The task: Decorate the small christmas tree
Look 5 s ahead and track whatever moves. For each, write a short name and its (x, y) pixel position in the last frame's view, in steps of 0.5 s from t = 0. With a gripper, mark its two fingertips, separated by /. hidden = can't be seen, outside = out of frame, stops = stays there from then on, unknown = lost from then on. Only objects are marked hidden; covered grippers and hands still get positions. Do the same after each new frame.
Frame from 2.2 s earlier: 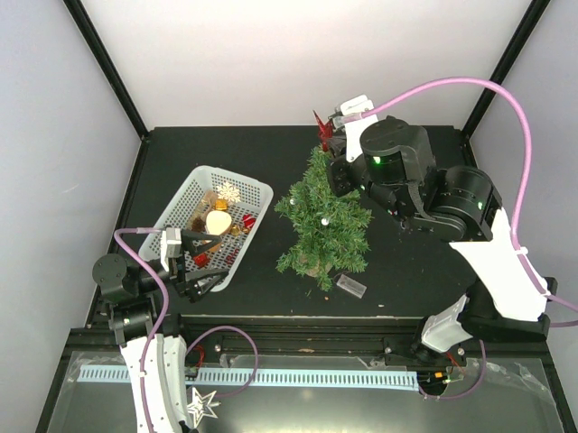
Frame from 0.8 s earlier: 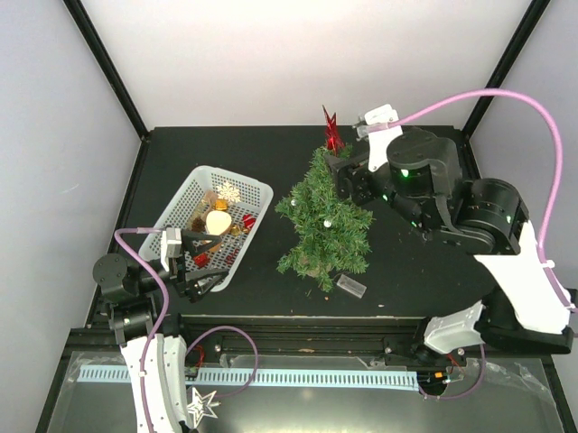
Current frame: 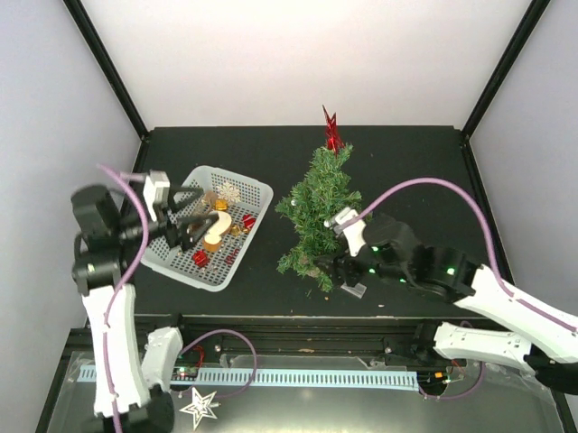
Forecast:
brown pine cone: (197, 224) (196, 224) (196, 224) (192, 224) (191, 224) (191, 224) (192, 221) (191, 220) (190, 218) (194, 210) (207, 188)
left gripper: (203, 190)/(219, 216) (202, 203)/(206, 223) (201, 216)/(193, 230) (201, 220)/(192, 234) (196, 218)/(188, 233) (198, 218)/(190, 234) (197, 217)/(189, 232) (195, 215)/(188, 229) (193, 214)/(186, 227) (197, 206)/(192, 216) (212, 186)/(210, 195)
right gripper: (318, 257)/(314, 263) (297, 279)/(295, 285) (277, 301)/(276, 307) (270, 295)/(270, 300) (266, 292)/(266, 298) (263, 287)/(263, 291) (263, 285)/(263, 290) (284, 260)/(276, 288) (312, 250)/(304, 293) (353, 213)/(354, 235) (381, 200)/(378, 219)

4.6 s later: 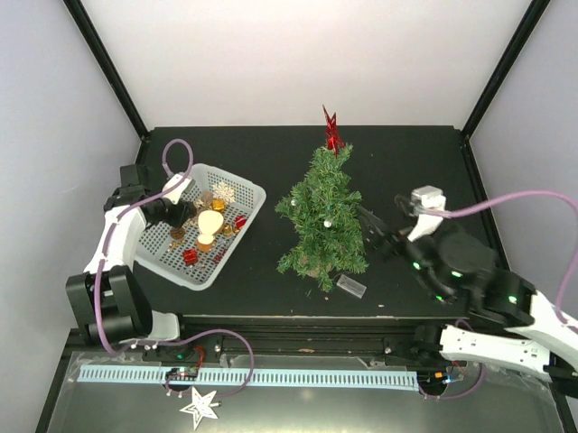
brown pine cone: (195, 208) (208, 185) (259, 186) (290, 188) (301, 195) (306, 199) (305, 200) (300, 201) (297, 200) (300, 204) (296, 215)
left gripper: (198, 205)/(193, 215) (214, 183)/(213, 192) (263, 183)/(260, 192) (293, 184)/(290, 193) (304, 192)/(302, 201) (310, 195)/(308, 205) (310, 194)/(308, 207) (308, 192)/(305, 208) (307, 190)/(303, 208) (310, 195)/(308, 211) (310, 196)/(307, 212)
right gripper: (359, 207)/(361, 226) (385, 199)/(381, 217) (374, 206)/(370, 223) (370, 208)/(367, 224) stops

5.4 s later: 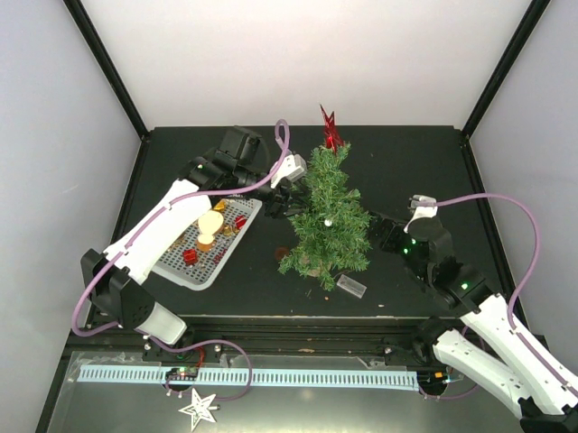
brown pine cone: (282, 254) (274, 243) (274, 241) (275, 241) (275, 241) (275, 241) (275, 241) (275, 241) (274, 241) (267, 241) (253, 236)
gold gift box ornament: (218, 205) (218, 205) hidden hidden hidden (186, 193) (186, 193) (186, 193) (186, 193) hidden hidden
white plastic basket: (200, 226) (200, 226) (200, 226) (199, 225) (171, 215) stops
left gripper: (309, 196)/(305, 212) (281, 196)/(282, 204) (268, 222)/(268, 234) (264, 240)/(264, 257) (250, 229)/(248, 243) (263, 233)/(259, 247) (270, 233)/(264, 246) (274, 236)/(268, 245) (276, 237)/(269, 243) (269, 237)/(262, 242) (255, 232)/(248, 239)

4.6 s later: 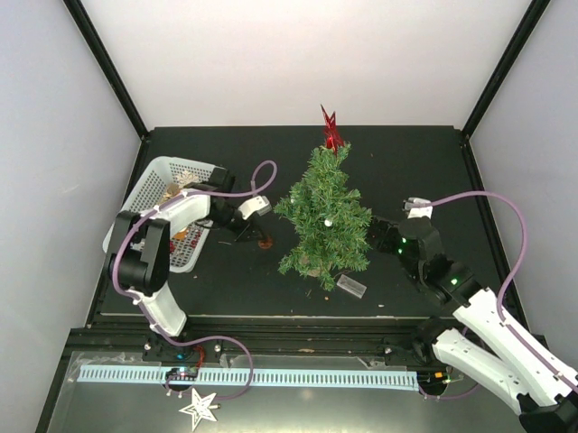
brown pine cone: (265, 241) (248, 235) (261, 233) (296, 252) (312, 256) hidden hidden (321, 242) hidden hidden hidden
left gripper: (267, 236)/(260, 242) (250, 230)/(244, 237) (263, 228)/(259, 236) (298, 247)/(293, 254) (315, 252)/(312, 258) (315, 252)/(318, 257) (316, 250)/(324, 254) (317, 239)/(326, 243) (317, 237)/(325, 241) (316, 239)/(327, 243) (315, 239)/(329, 244)

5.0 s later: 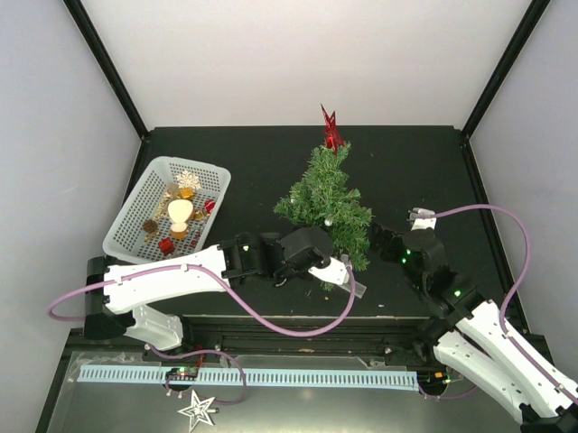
left gripper: (315, 239)/(330, 244) (308, 230)/(325, 240) (297, 216)/(313, 232) (217, 188)/(222, 210) (200, 202)/(188, 220) (199, 206)/(189, 220) (181, 202)/(174, 218) (185, 192)/(177, 208) (193, 185)/(185, 200) (191, 186)/(183, 199) (188, 186)/(181, 197)
right gripper: (372, 222)/(368, 238) (373, 222)/(369, 238) (376, 222)/(372, 238) (379, 219)/(375, 237) (373, 223)/(369, 240) (369, 224)/(367, 240) (369, 214)/(367, 231) stops

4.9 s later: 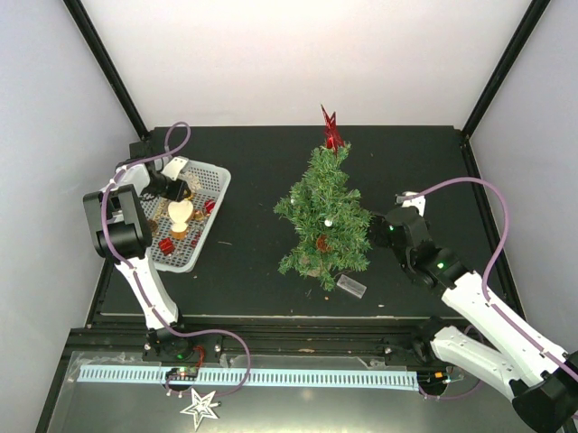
gold gift box ornament: (185, 193) (182, 183) (194, 165) (264, 166) (294, 168) (304, 172) (306, 181) (306, 187) stops
left gripper: (190, 189)/(182, 199) (185, 177)/(178, 188) (195, 161)/(189, 170) (264, 161)/(260, 169) (293, 162)/(289, 170) (305, 165)/(301, 173) (307, 174)/(303, 182) (308, 182)/(305, 190) (310, 182)/(306, 193) (308, 175)/(306, 189) (289, 157)/(287, 176)

